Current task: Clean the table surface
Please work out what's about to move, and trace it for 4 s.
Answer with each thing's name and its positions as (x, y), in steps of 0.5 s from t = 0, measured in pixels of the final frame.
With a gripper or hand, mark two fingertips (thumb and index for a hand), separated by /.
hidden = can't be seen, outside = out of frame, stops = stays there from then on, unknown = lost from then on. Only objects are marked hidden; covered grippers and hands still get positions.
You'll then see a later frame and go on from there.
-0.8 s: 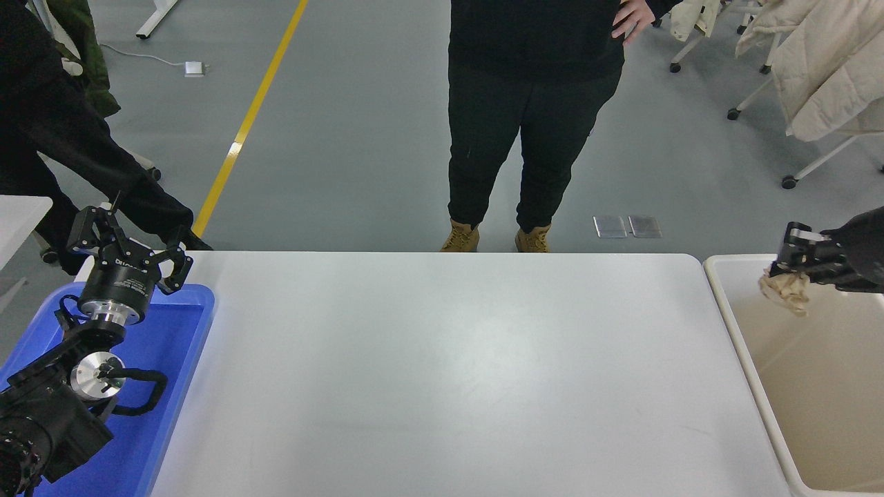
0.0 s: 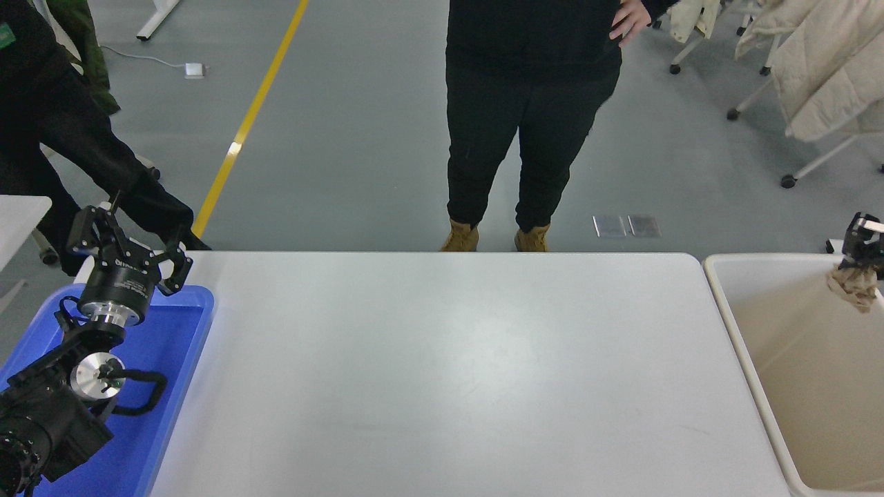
crumpled brown paper: (852, 287) (807, 314) (797, 322) (793, 334) (802, 326) hidden hidden hidden hidden
white paper cup: hidden hidden hidden hidden hidden hidden hidden (750, 18) (793, 23)
human hand on the left: outside outside outside outside outside outside (563, 0)/(587, 4) (729, 1)/(757, 15) (767, 3)/(796, 28)
human hand on the right: (620, 3)/(610, 25) (617, 3)/(609, 25) (617, 3)/(609, 25) (615, 5)/(607, 27) (623, 52)/(637, 76) (594, 73)/(599, 88) (661, 105)/(664, 123) (810, 197)/(807, 210) (825, 225)/(823, 239)
robot's right gripper: (848, 267)/(848, 267) (806, 300)/(806, 300) (804, 305)/(804, 305) (802, 319)/(802, 319) (805, 290)/(827, 340) (840, 279)/(855, 331) (818, 223)/(806, 277) (694, 193)/(658, 238) (636, 187)/(593, 225)

